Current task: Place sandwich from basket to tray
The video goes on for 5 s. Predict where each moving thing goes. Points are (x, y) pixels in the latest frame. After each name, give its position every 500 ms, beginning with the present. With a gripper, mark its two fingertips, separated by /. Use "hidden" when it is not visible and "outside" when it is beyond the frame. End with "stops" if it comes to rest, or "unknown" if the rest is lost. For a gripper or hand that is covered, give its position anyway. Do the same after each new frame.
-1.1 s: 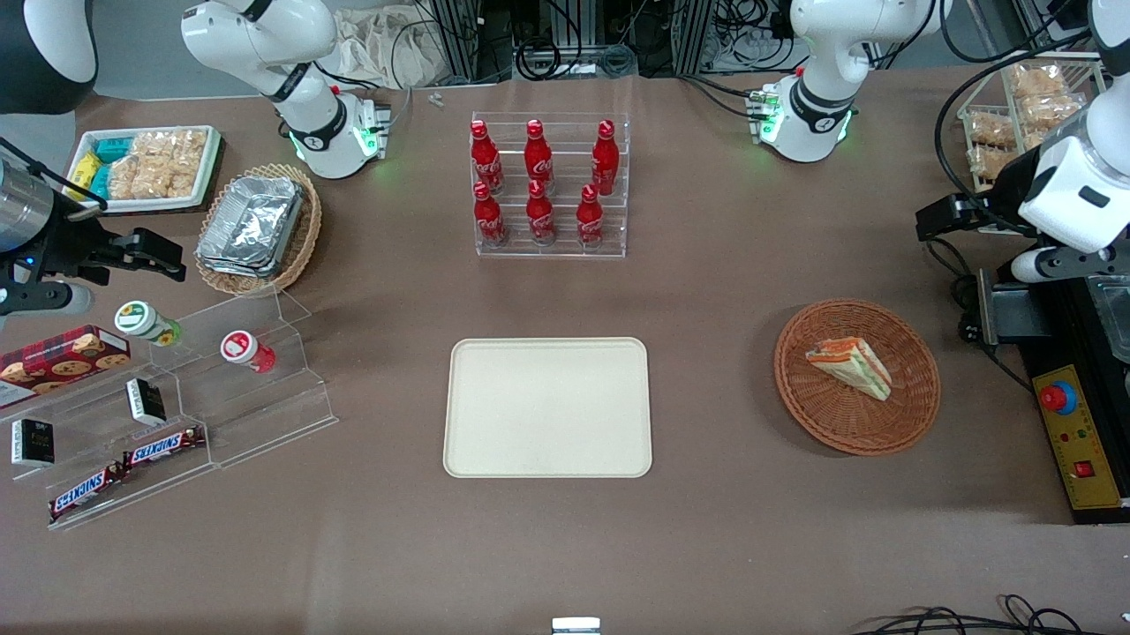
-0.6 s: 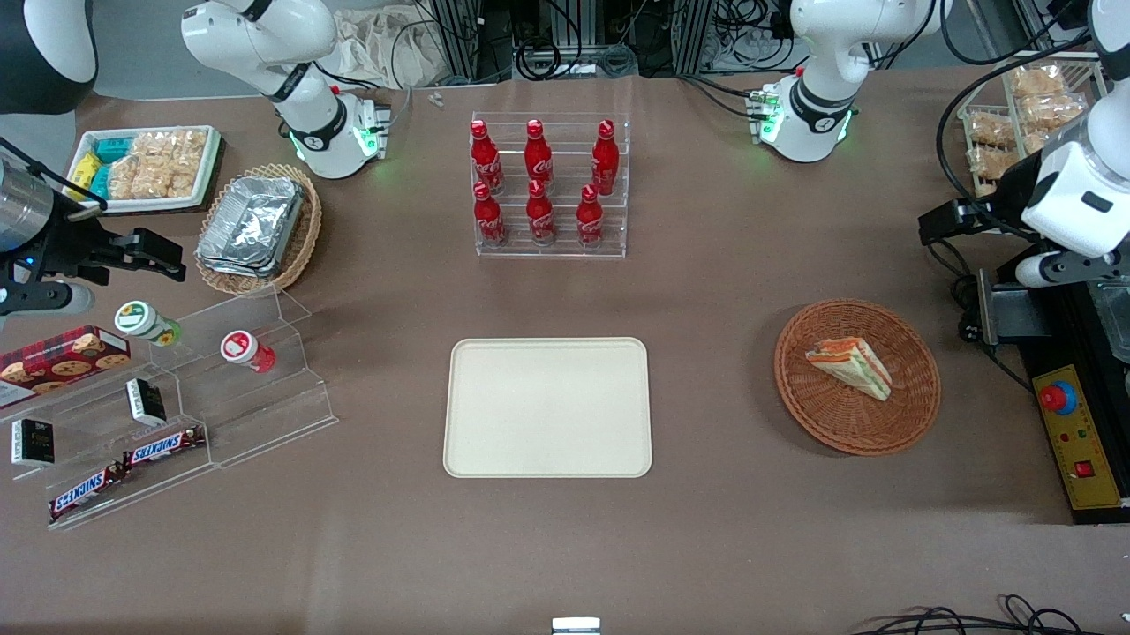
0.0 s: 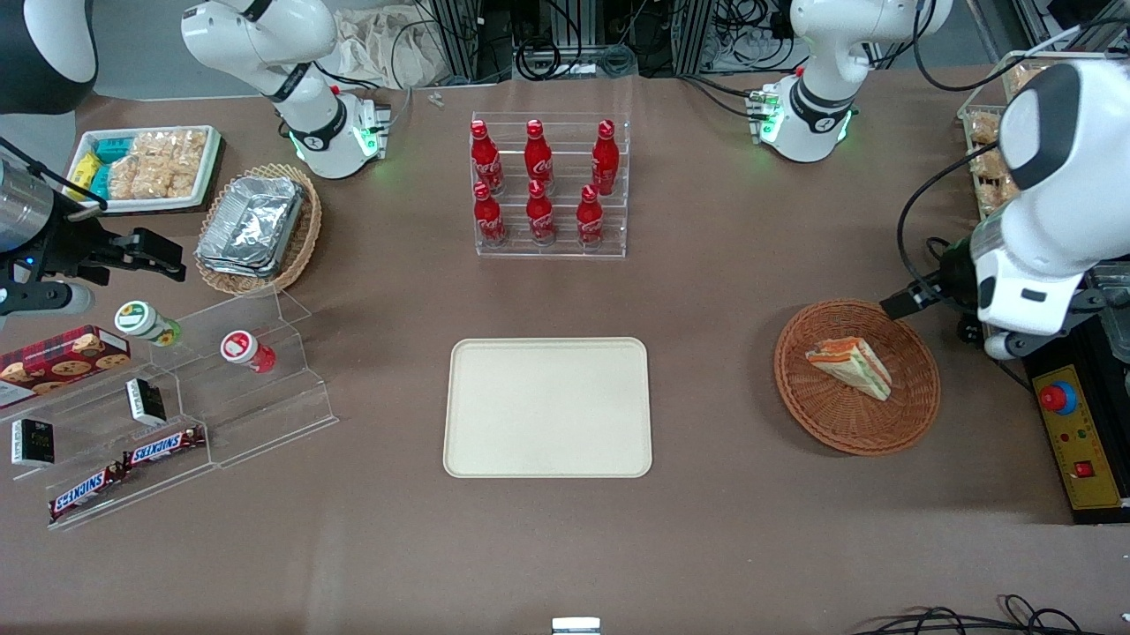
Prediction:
wrapped triangular sandwich: (853, 365) (853, 365) (853, 365) (853, 365) (853, 365) (859, 363) (839, 345) (721, 331) (644, 367) (629, 393) (627, 394)
gripper: (893, 319)/(944, 288) (862, 347)/(899, 311) (843, 363)/(873, 327) (836, 373)/(862, 336) (841, 383)/(864, 348) (859, 379)/(868, 365) (840, 348)/(849, 341) (702, 321)/(714, 319) (628, 354)/(639, 356) (621, 385)/(633, 387) (608, 389)/(644, 392)

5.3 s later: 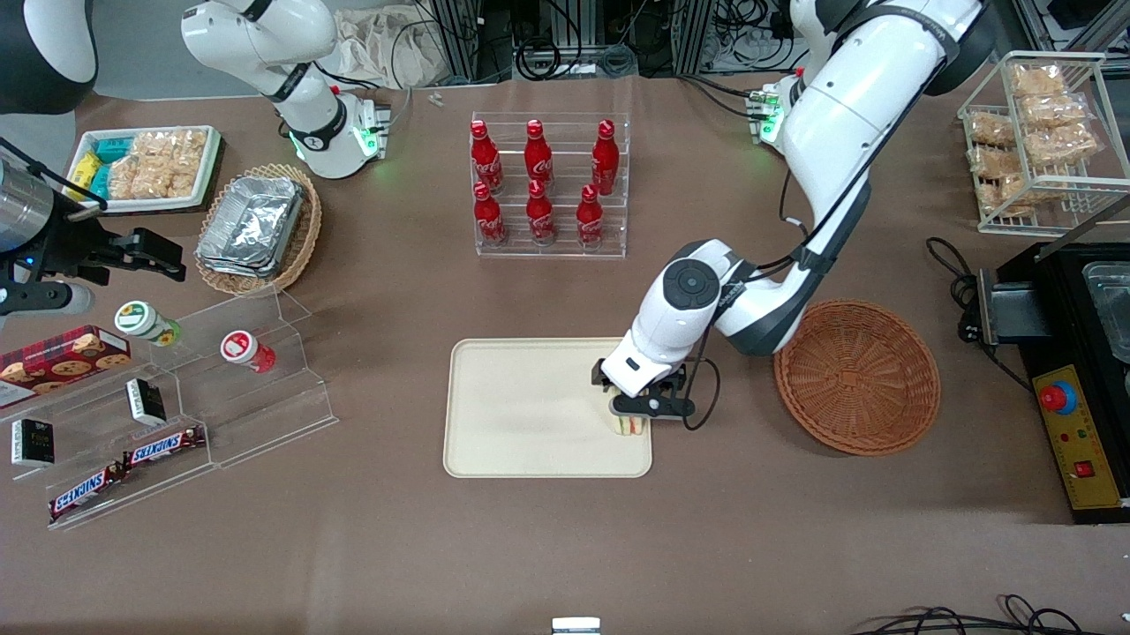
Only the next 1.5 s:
gripper: (604, 399)/(653, 401) (682, 435)/(736, 426) (756, 378)/(815, 368) (888, 288)/(958, 282)

